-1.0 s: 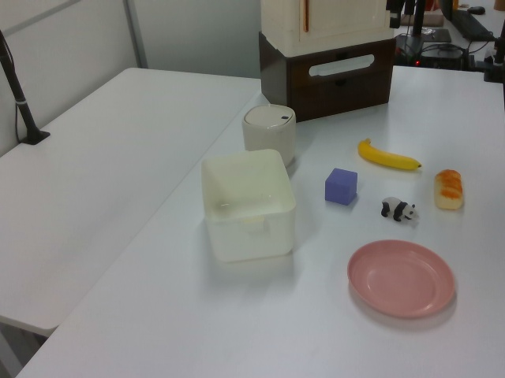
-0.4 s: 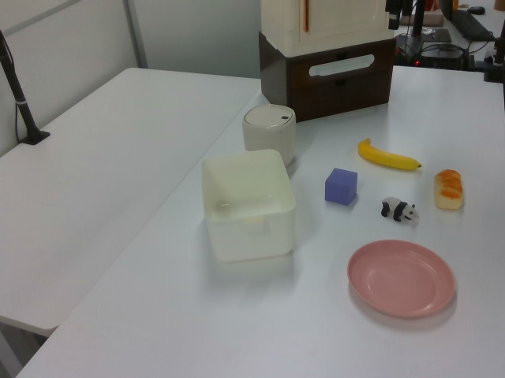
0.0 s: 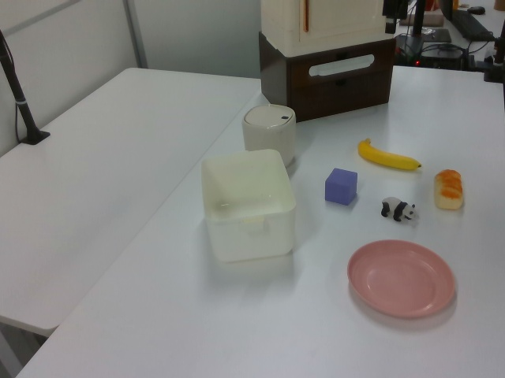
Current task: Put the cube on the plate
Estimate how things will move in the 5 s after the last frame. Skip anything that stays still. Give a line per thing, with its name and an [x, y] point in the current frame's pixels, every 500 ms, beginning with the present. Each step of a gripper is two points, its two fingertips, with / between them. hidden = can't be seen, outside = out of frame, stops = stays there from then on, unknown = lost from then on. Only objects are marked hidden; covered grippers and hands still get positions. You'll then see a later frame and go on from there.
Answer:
purple cube: [341, 187] [341, 187] [341, 187] [341, 187] [341, 187] [341, 187] [341, 186] [339, 181] [362, 214] [397, 255] [404, 266]
gripper: [402, 17]/[391, 32] [392, 37]/[383, 50] [383, 60]/[373, 74] [371, 99]/[360, 115] [365, 127]/[353, 144] [356, 152]/[343, 171] [349, 177]/[337, 195] [346, 175]/[339, 189] [359, 197]/[361, 215] [394, 245]/[406, 266] [397, 233]/[418, 266]

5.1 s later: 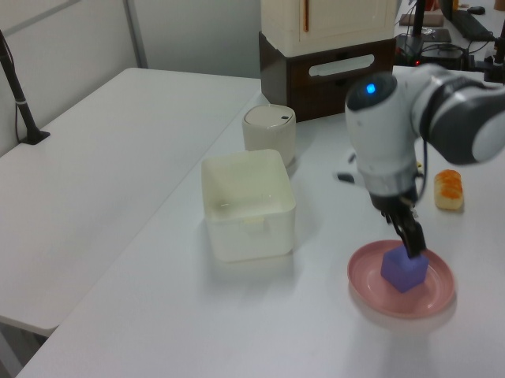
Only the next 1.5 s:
gripper: [393, 222]/[414, 255] [353, 131]/[353, 157] [374, 60]/[361, 79] [388, 51]/[374, 69]

